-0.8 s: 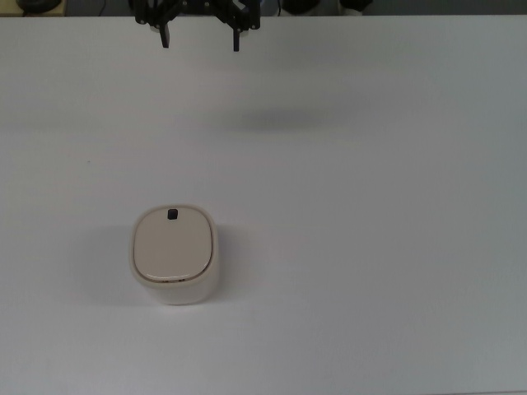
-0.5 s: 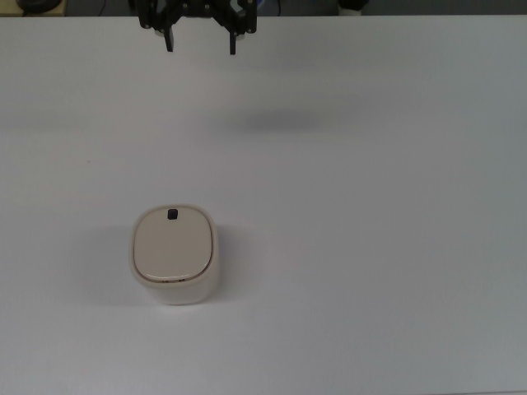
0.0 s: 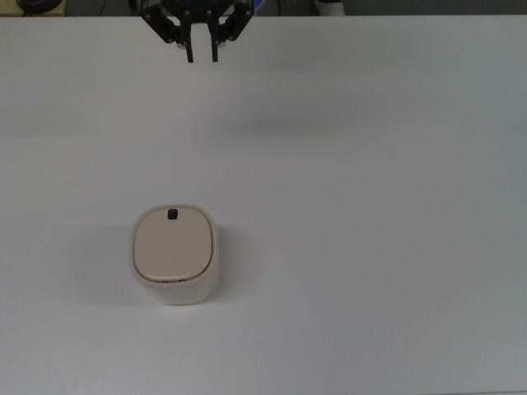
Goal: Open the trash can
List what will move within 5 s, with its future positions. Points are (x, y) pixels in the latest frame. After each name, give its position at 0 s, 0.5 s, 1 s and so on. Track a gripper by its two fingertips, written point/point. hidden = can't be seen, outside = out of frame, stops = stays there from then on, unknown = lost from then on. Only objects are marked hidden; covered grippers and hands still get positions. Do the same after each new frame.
white trash can lid: (173, 244) (173, 244) (173, 244) (173, 244) (173, 244) (173, 244) (170, 255) (168, 261) stops
gripper: (192, 60)/(215, 60) (204, 62)/(204, 62) (202, 123)/(203, 123) (167, 167)/(168, 167) (157, 211)/(157, 211) (162, 228)/(163, 228) (159, 227)/(160, 227) (172, 143)/(173, 143) (229, 79)/(230, 79) (233, 59)/(255, 57) (212, 53)/(267, 50)

